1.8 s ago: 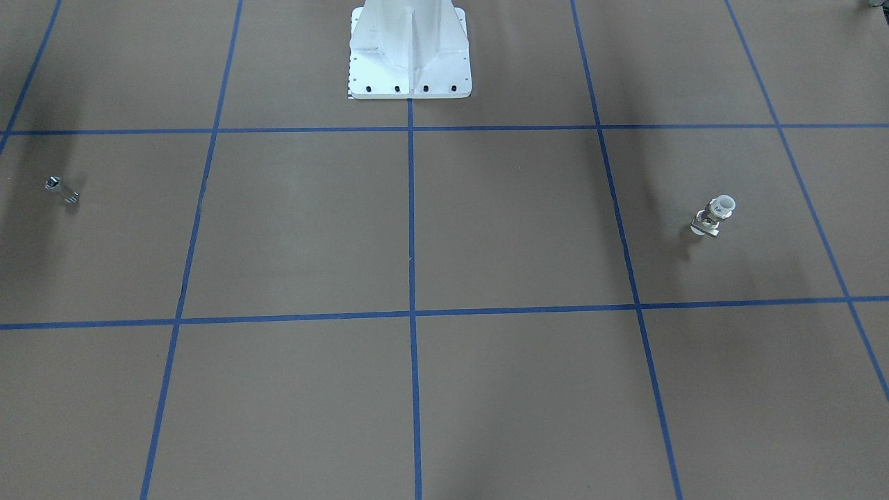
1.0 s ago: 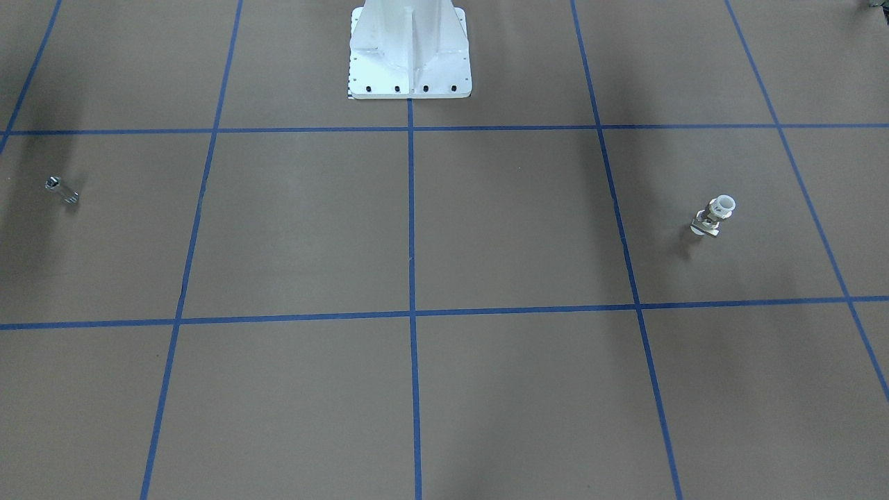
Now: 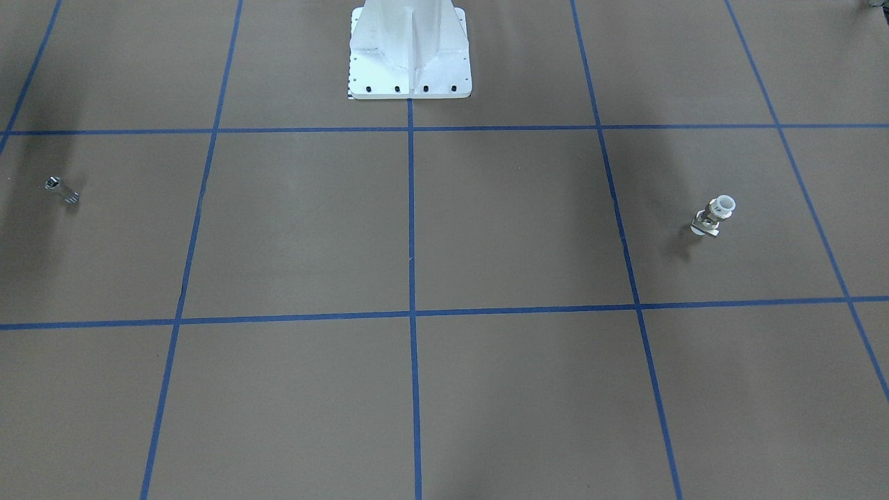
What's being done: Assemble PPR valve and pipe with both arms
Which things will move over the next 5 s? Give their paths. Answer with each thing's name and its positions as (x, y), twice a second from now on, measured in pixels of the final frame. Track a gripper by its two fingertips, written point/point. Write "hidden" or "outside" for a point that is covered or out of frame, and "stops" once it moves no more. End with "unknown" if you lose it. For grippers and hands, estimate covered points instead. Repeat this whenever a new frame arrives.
white PPR valve: (713, 217) (713, 217) (713, 217) (713, 217) (712, 217) (707, 216) (701, 215) (639, 217) (536, 217) (471, 227) (420, 239)
robot's left gripper: outside (812, 210)/(763, 191) (750, 216)/(704, 202) (740, 216)/(695, 203) (734, 217)/(693, 206) (728, 218)/(695, 209) (715, 217)/(692, 211) (672, 226)/(648, 221) (556, 216)/(531, 215) (461, 223)/(436, 225) (432, 236)/(407, 239)

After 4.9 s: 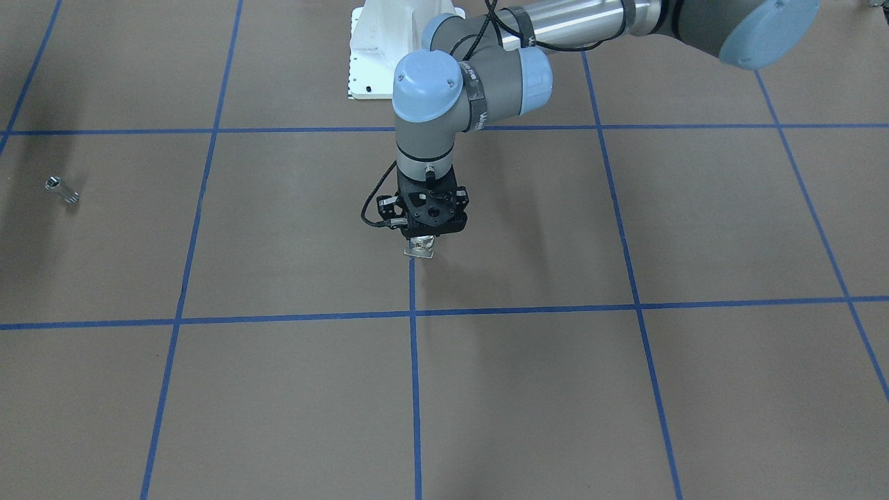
robot's left gripper: (435, 234)/(410, 236) (420, 245)/(395, 248) (429, 245)/(389, 248) (455, 248)/(404, 248) (550, 225)/(496, 217) (690, 217)/(633, 203) outside/(839, 177) outside outside stops
robot's right gripper: outside outside outside outside outside outside outside outside (7, 150)/outside (44, 172)/outside (70, 181)/(21, 190)

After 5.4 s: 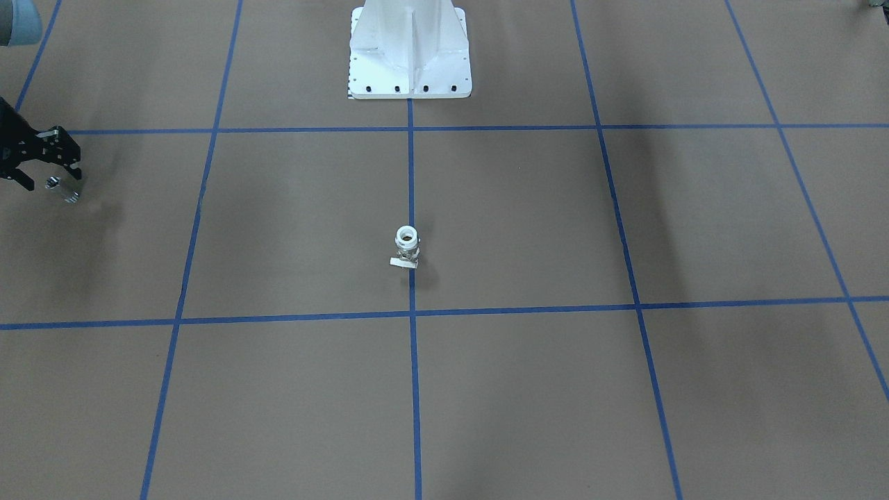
small metal pipe fitting: (62, 190) (62, 190) (62, 190) (62, 190) (106, 207) (155, 226) (205, 242) (279, 221) (350, 215) (403, 213) (405, 221)
robot's right gripper: (79, 179)/(34, 188) (77, 183)/(35, 191) (78, 184)/(36, 192) (69, 188)/(51, 192) (80, 194)/(65, 198) (126, 227)/(110, 231) (209, 241)/(193, 244) (284, 221)/(267, 222) (353, 204)/(335, 204) (416, 214)/(400, 211) (416, 224)/(400, 222)

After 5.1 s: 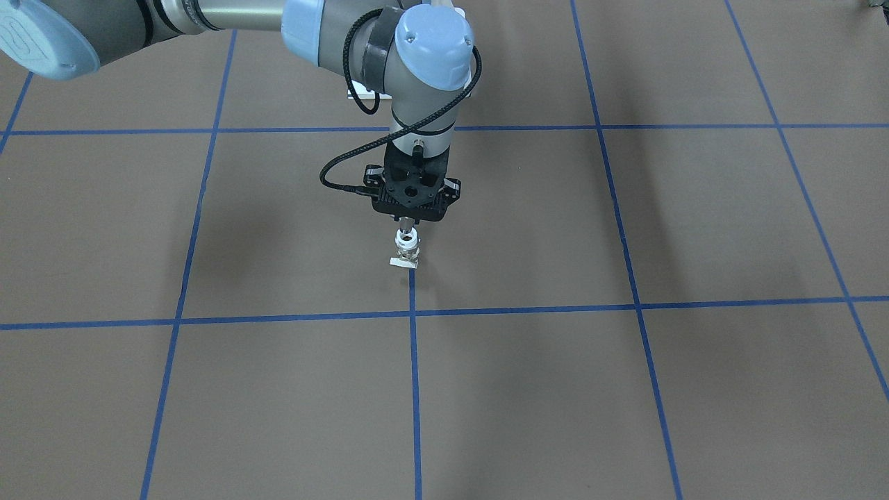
robot's right gripper: (416, 226)/(400, 223) (414, 230)/(398, 227) (416, 230)/(400, 227) (419, 232)/(403, 229) (418, 233)/(402, 231) (418, 232)/(402, 229) (418, 231)/(401, 229) (433, 233)/(380, 226) (413, 252)/(350, 245) (280, 294)/(201, 296) (47, 320)/outside

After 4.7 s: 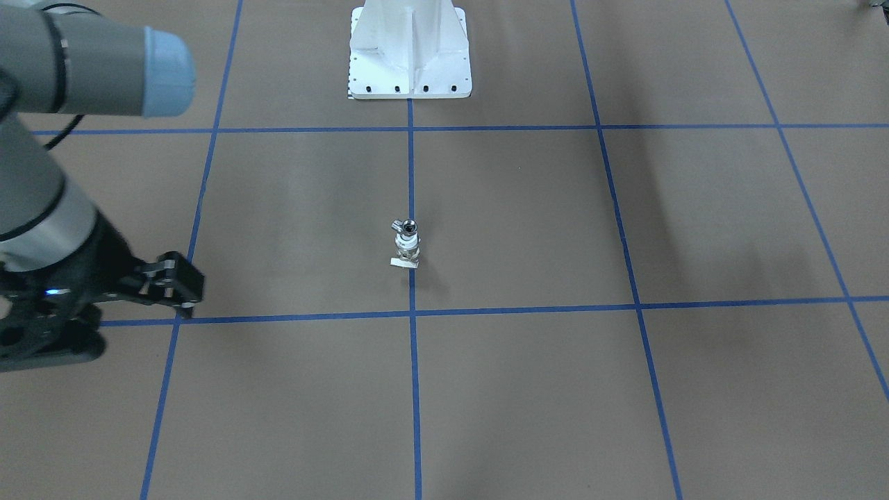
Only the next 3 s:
robot's right gripper: (198, 310)/(112, 317) outside outside outside outside outside outside

